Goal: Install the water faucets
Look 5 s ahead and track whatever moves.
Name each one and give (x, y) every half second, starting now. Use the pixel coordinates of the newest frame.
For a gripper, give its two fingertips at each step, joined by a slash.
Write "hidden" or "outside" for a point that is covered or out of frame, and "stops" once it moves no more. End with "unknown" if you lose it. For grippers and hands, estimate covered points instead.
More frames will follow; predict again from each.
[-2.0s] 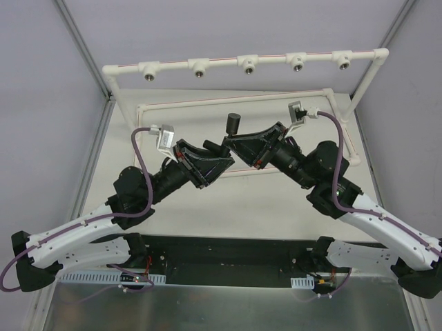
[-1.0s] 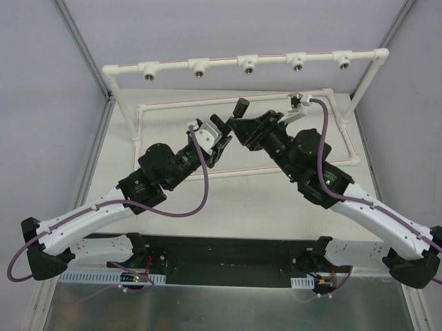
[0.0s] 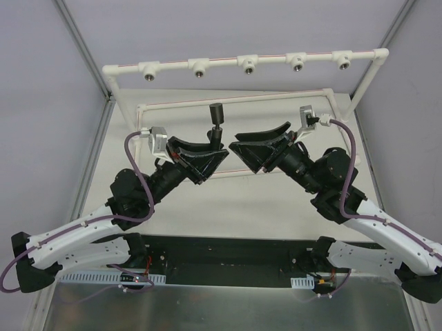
dark metal faucet: (216, 130) (227, 139) (235, 145) (237, 148) (237, 148) (236, 148) (233, 144) (226, 127) (207, 131) (218, 143) (223, 144)
robot's left gripper: (224, 145)/(227, 149) (237, 156)/(239, 159) (242, 165)/(243, 169) (243, 167)/(243, 172) (243, 167)/(242, 172) (243, 168)/(242, 173) (233, 161)/(236, 166) (217, 136)/(224, 141) (210, 145)/(216, 149) (225, 159)/(229, 163) (229, 161)/(232, 166)
robot's right gripper: (231, 143)/(237, 135) (228, 148)/(235, 139) (229, 147)/(234, 141) (228, 155)/(230, 148) (235, 147)/(236, 143) (231, 149)/(233, 145) (229, 144)/(232, 142) (225, 127)/(235, 126) (227, 134)/(237, 130) (220, 144)/(226, 136) (218, 144)/(223, 138)

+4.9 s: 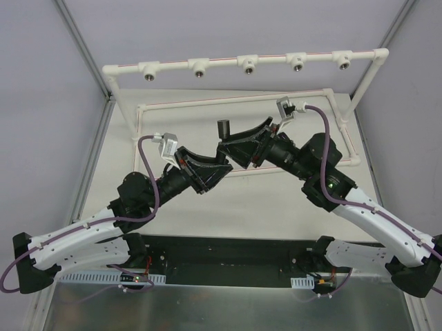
dark metal faucet: (222, 144) (224, 145) (225, 147) (224, 138) (218, 133) (213, 141) (230, 148) (232, 149) (229, 140) (227, 132) (225, 135)
robot's left gripper: (229, 161)/(232, 165) (233, 165)/(236, 170) (231, 165)/(234, 169) (220, 150)/(226, 156) (212, 141)/(219, 146) (215, 156)/(220, 160) (234, 166)/(237, 171) (236, 168)/(239, 173) (230, 161)/(234, 166) (221, 138)/(227, 144) (220, 150)/(225, 156)
robot's right gripper: (218, 145)/(224, 138) (217, 146)/(222, 140) (217, 147)/(220, 143) (218, 134)/(222, 133) (219, 125)/(228, 126) (225, 141)/(233, 137) (224, 152)/(229, 145) (225, 151)/(228, 146) (225, 144)/(227, 142) (225, 123)/(229, 124) (225, 129)/(234, 128)

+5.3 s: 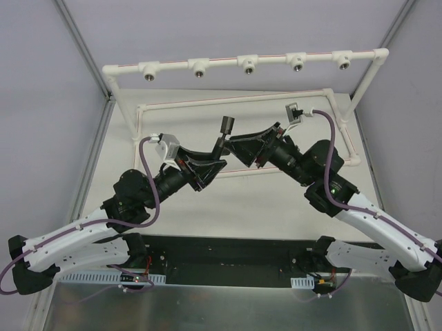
dark metal faucet: (222, 139) (231, 145) (229, 144) (229, 139) (228, 139) (229, 148) (234, 158) (237, 164) (234, 163) (228, 147) (227, 143)
robot's left gripper: (221, 155)/(226, 160) (229, 161)/(232, 167) (228, 162)/(232, 168) (221, 147)/(227, 153) (221, 148)/(227, 154) (221, 157)/(226, 163) (236, 172)/(239, 178) (239, 180)/(241, 187) (237, 179)/(239, 185) (220, 153)/(226, 159) (218, 152)/(224, 158)
robot's right gripper: (225, 142)/(231, 137) (223, 149)/(226, 144) (224, 149)/(226, 147) (222, 137)/(226, 137) (220, 136)/(230, 135) (227, 151)/(235, 145) (226, 160)/(230, 152) (231, 163)/(233, 158) (231, 161)/(232, 158) (226, 144)/(229, 144) (225, 142)/(232, 143)

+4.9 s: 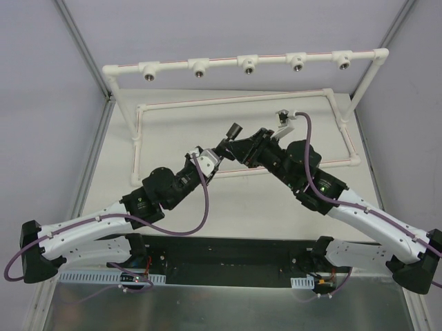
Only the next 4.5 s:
dark metal faucet: (227, 143) (228, 145) (230, 150) (248, 160) (254, 185) (257, 196) (257, 200) stops
robot's left gripper: (217, 150)/(223, 156) (221, 156)/(227, 162) (225, 162)/(230, 168) (210, 163)/(228, 180) (190, 183)/(208, 190) (193, 194)/(214, 198) (189, 199)/(211, 201) (190, 201)/(211, 203) (183, 203)/(206, 203) (176, 198)/(198, 196)
robot's right gripper: (226, 142)/(230, 143) (223, 144)/(230, 144) (221, 151)/(225, 150) (242, 153)/(247, 154) (248, 181)/(253, 183) (252, 192)/(256, 195) (255, 194)/(259, 199) (251, 189)/(260, 200) (268, 193)/(277, 204) (289, 192)/(299, 202)

